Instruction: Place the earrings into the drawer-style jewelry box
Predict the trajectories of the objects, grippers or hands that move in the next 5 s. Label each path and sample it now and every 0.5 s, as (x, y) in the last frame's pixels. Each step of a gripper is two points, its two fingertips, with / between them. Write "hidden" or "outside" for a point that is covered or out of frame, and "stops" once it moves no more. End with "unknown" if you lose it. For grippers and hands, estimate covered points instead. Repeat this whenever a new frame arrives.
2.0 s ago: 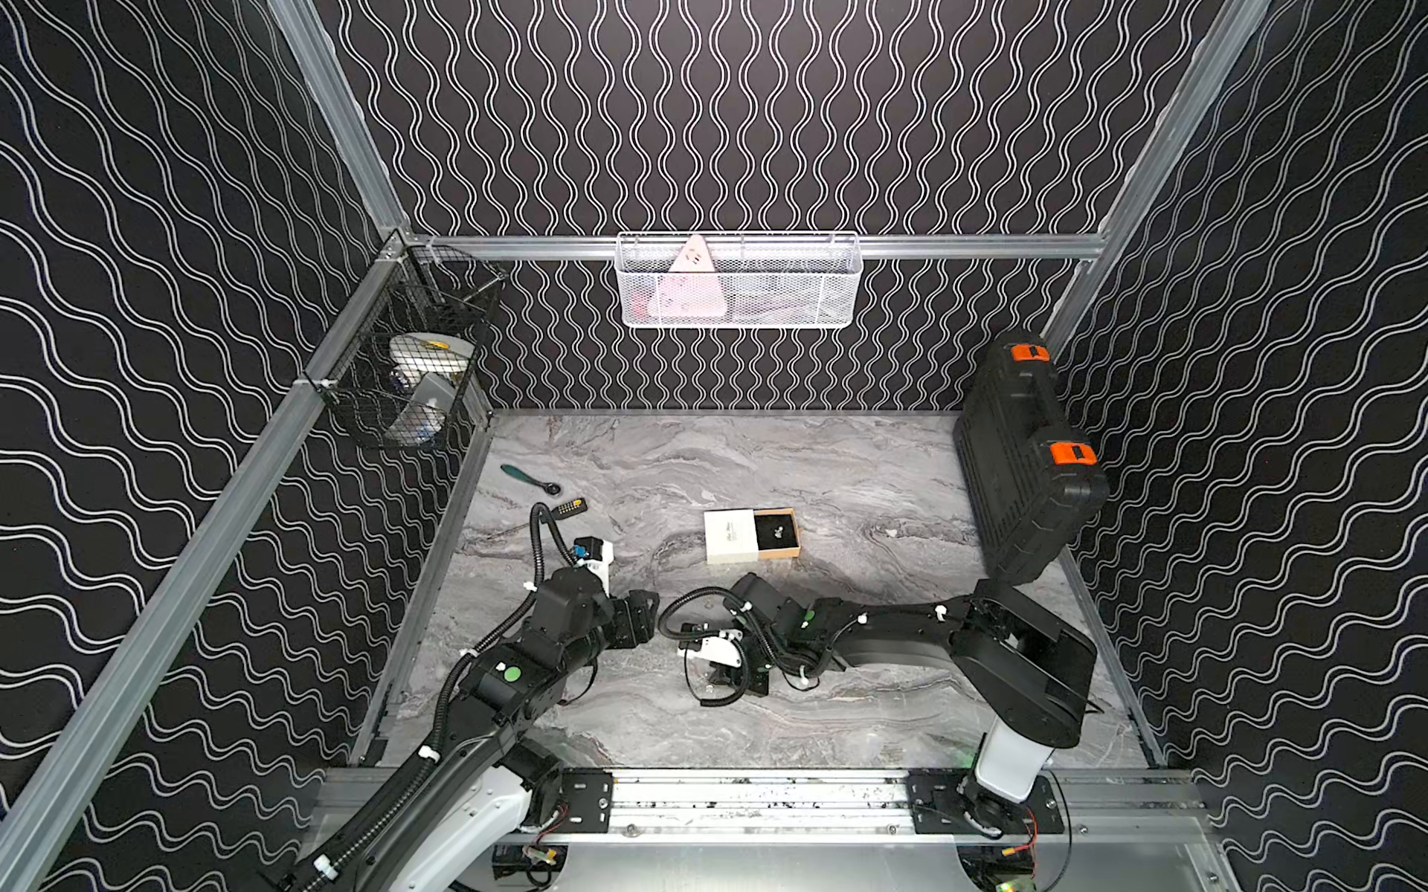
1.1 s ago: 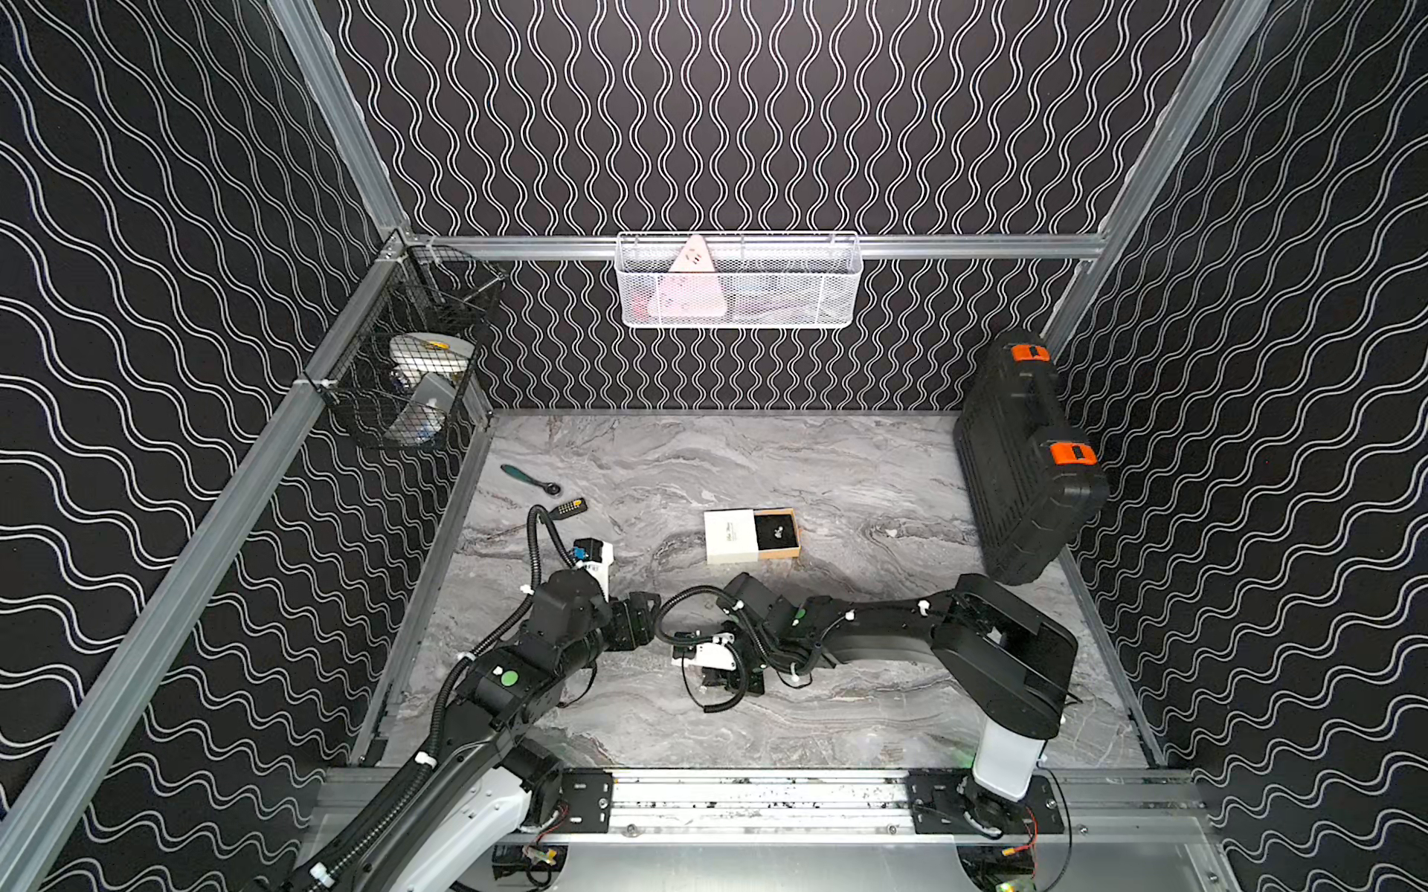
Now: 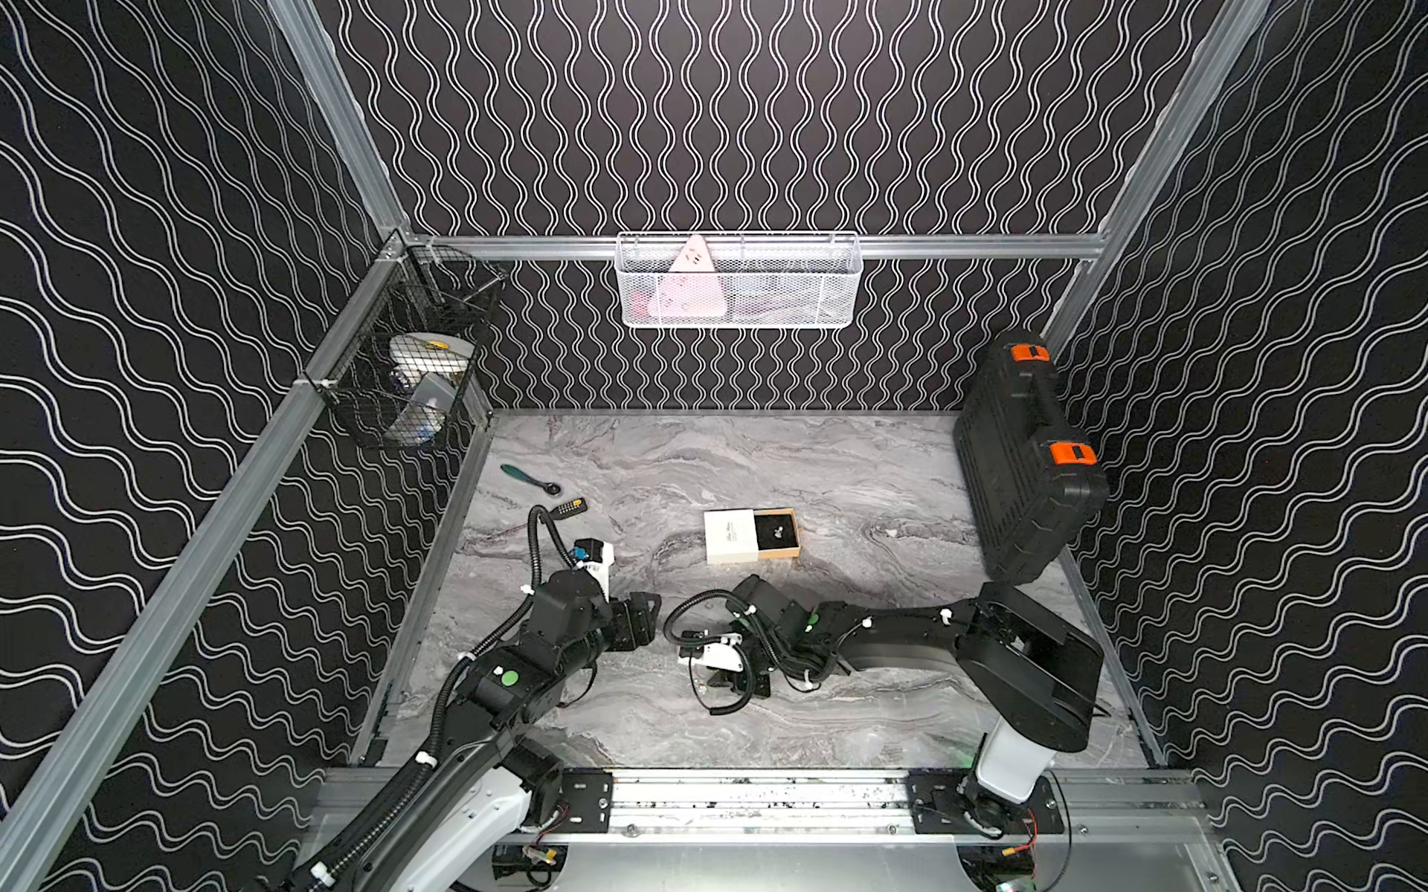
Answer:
robot's left gripper: (619, 602)/(660, 600) (619, 602)/(660, 600) (619, 601)/(660, 599) (619, 601)/(659, 599) (618, 602)/(659, 600) (620, 604)/(661, 602) (648, 607)/(685, 605) (690, 606)/(714, 603) (725, 576)/(735, 578) (744, 573)/(750, 576) (753, 575)/(756, 578)
robot's right gripper: (710, 685)/(710, 670) (698, 695)/(698, 674) (698, 693)/(698, 672) (696, 687)/(696, 678) (694, 684)/(694, 679) (703, 677)/(703, 674) (725, 635)/(726, 633) (744, 604)/(745, 602) (753, 578)/(755, 576) stops

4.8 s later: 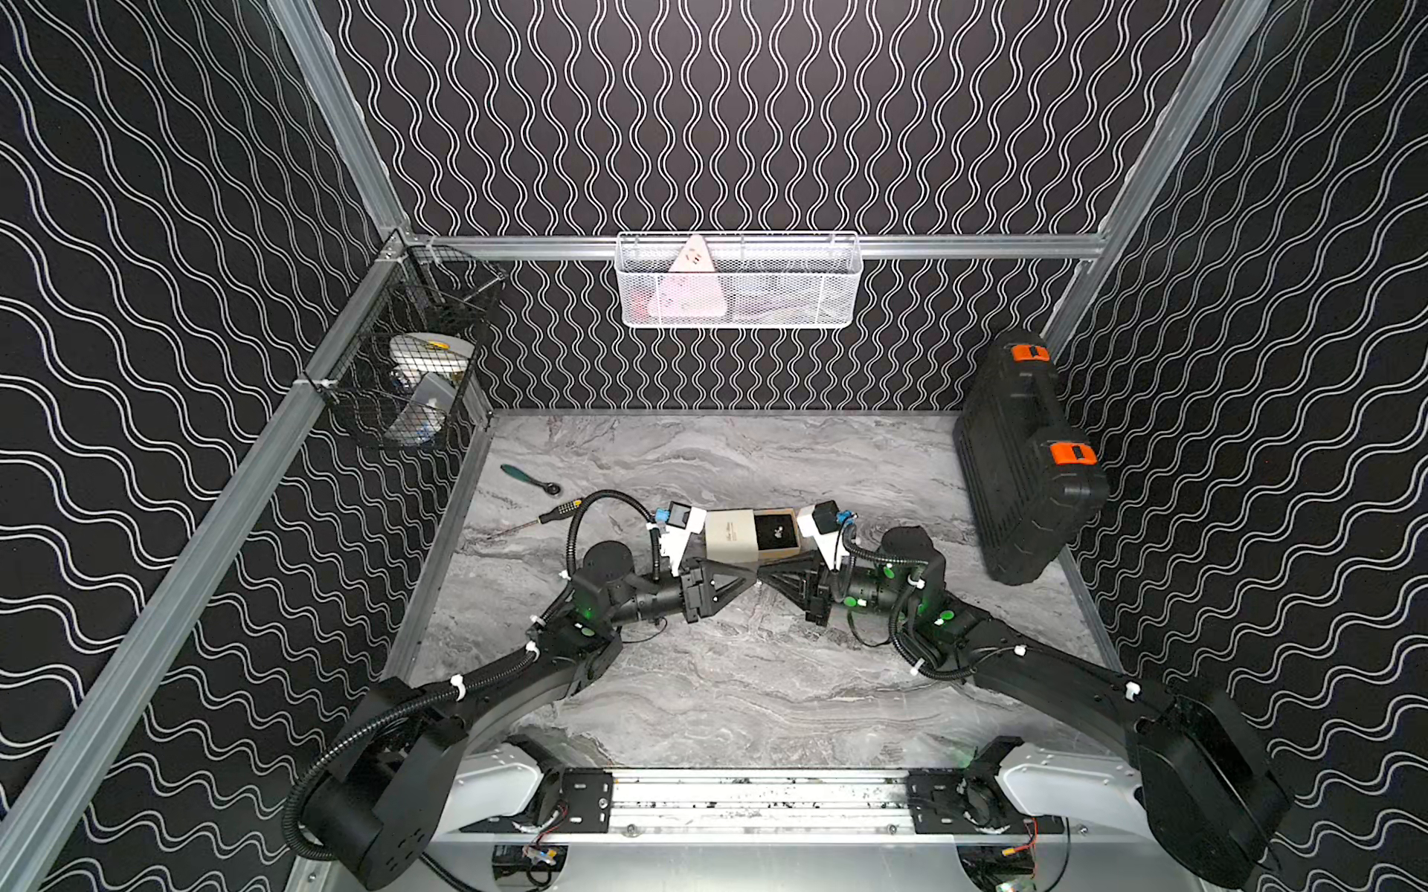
robot's left gripper: (751, 575)/(755, 578) (754, 576)/(754, 576) (753, 574)/(753, 574) (766, 577)/(766, 577) (773, 582)/(773, 583) (774, 585)/(774, 585) (775, 584)/(775, 585) (775, 585)/(775, 586) (775, 584)/(775, 587) (681, 486)/(710, 484) (641, 478)/(676, 469)
robot's right gripper: (759, 572)/(760, 569) (759, 572)/(760, 568) (775, 568)/(778, 559) (791, 575)/(789, 558) (790, 577)/(786, 559) (783, 585)/(781, 570) (782, 585)/(780, 578) (782, 584)/(781, 580) (781, 584)/(781, 582) (769, 559)/(769, 557) (770, 537)/(771, 537)

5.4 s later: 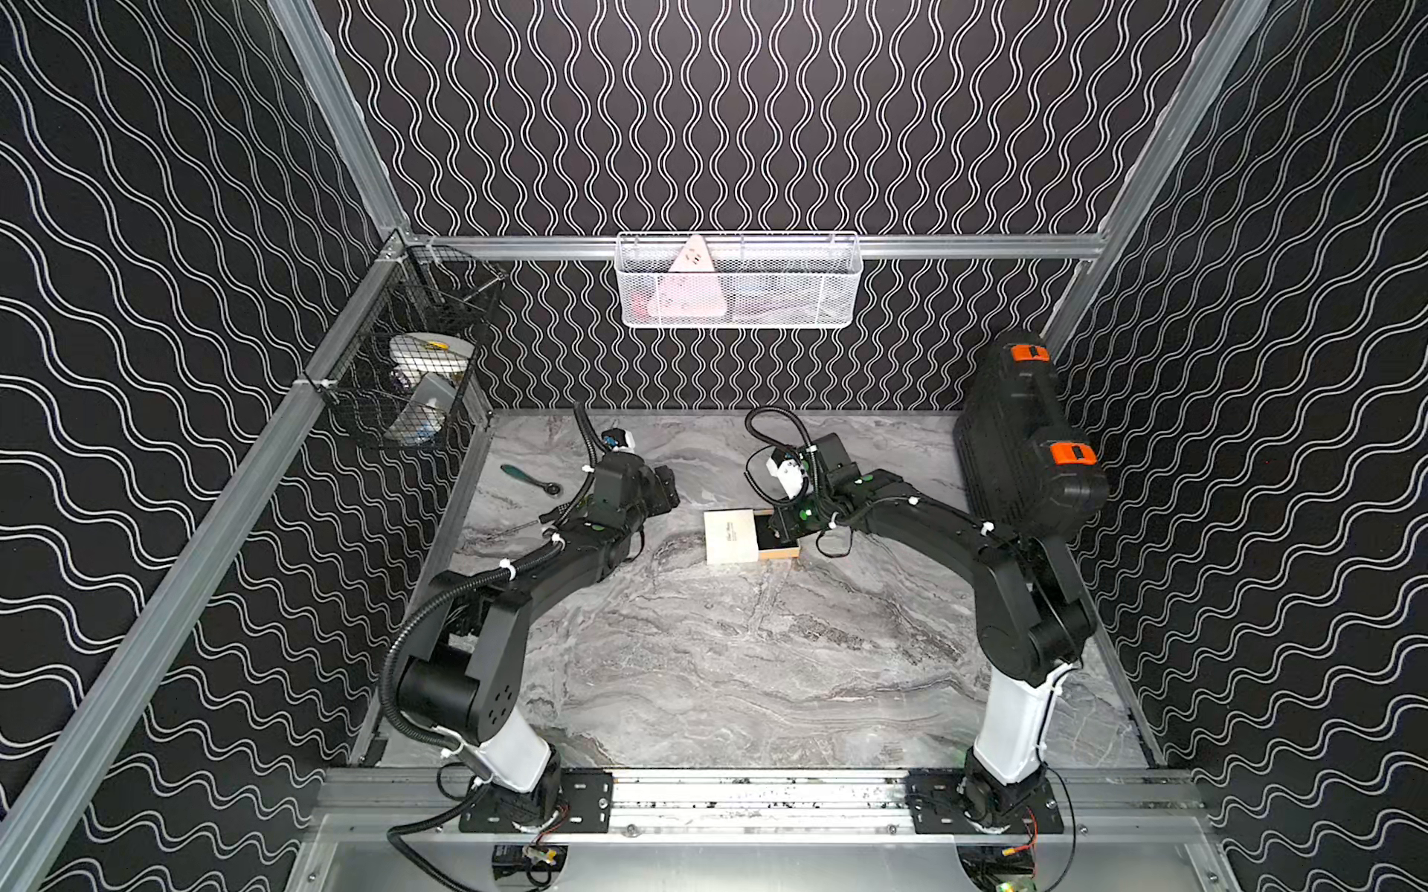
robot's right gripper: (772, 523)/(774, 522) (773, 521)/(775, 520) (773, 527)/(775, 526) (768, 530)/(770, 529) (765, 530)/(767, 529) (764, 532)/(766, 531) (762, 532)/(764, 532) (762, 534)/(763, 533) (758, 532)/(767, 529) (773, 523)/(779, 521) (814, 503)/(827, 507)

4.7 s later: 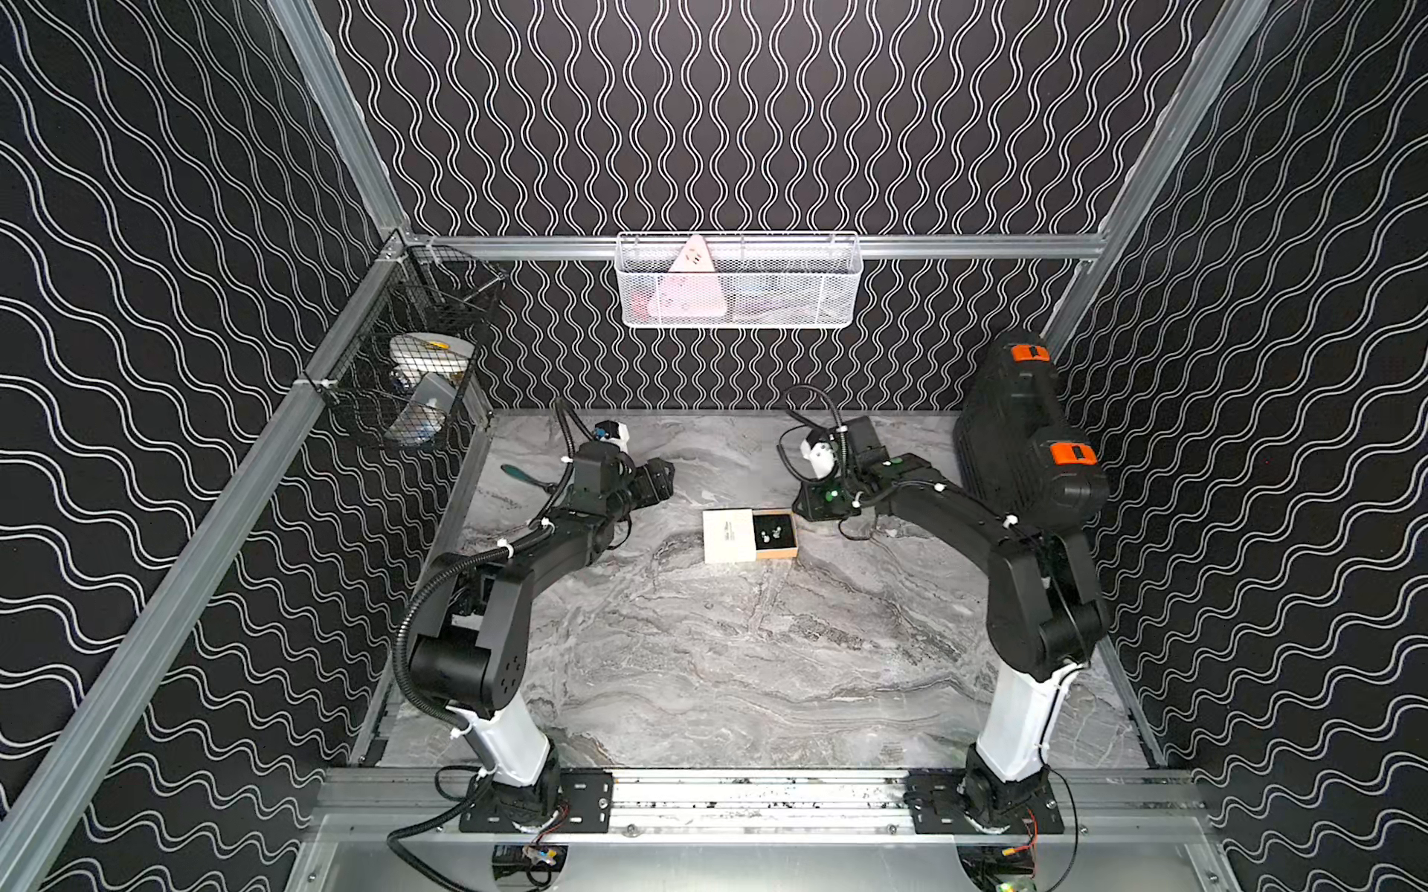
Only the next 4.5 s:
robot's left gripper: (638, 476)/(672, 466) (673, 500)/(708, 486) (694, 529)/(727, 512) (706, 536)/(736, 519) (716, 538)/(745, 523) (729, 532)/(757, 518) (720, 520)/(752, 505) (595, 500)/(648, 490) (530, 528)/(586, 516) (552, 548)/(605, 544)
robot's right gripper: (794, 509)/(804, 508) (807, 502)/(818, 509) (797, 516)/(808, 525) (786, 523)/(797, 532) (778, 523)/(789, 532) (772, 523)/(783, 532) (777, 521)/(790, 530) (867, 492)/(895, 505) (932, 525)/(985, 543) (925, 537)/(976, 551)

